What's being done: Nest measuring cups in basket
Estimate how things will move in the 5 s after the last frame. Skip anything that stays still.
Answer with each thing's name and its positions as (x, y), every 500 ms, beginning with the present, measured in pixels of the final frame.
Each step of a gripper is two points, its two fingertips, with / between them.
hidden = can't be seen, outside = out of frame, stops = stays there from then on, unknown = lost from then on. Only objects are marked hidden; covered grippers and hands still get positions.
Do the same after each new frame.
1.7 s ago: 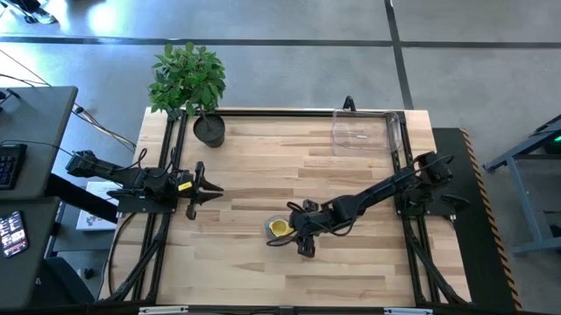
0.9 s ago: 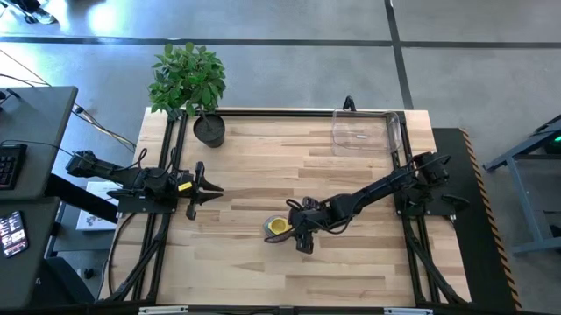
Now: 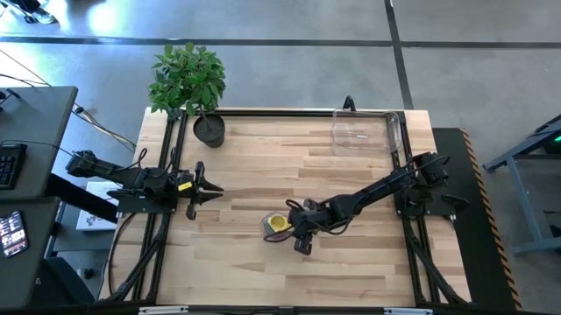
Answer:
nested measuring cups with yellow top: (278, 224) (279, 214) (286, 194) (293, 173) (317, 150) (344, 126) (350, 124) (350, 128) (351, 131) stops
robot's right gripper: (292, 234)/(294, 228) (289, 227)/(292, 221) (288, 216)/(292, 211) (298, 192)/(303, 187) (318, 158)/(323, 154) (352, 138)/(357, 134) (358, 135)/(362, 132) (357, 141)/(361, 138) (358, 144)/(363, 140) (356, 144)/(364, 138) (341, 128)/(348, 121)

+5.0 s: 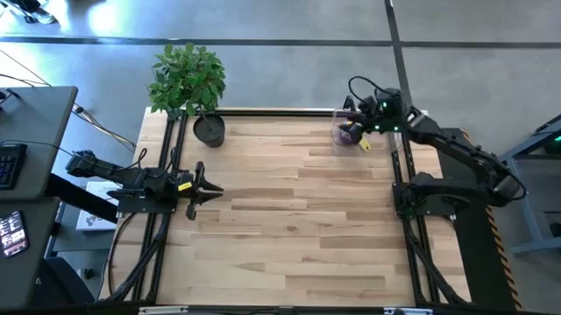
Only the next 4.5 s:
robot's right gripper: (341, 128)/(348, 121) (328, 150)/(331, 139) (339, 155)/(343, 145) (347, 156)/(351, 145) (347, 165)/(352, 155) stops

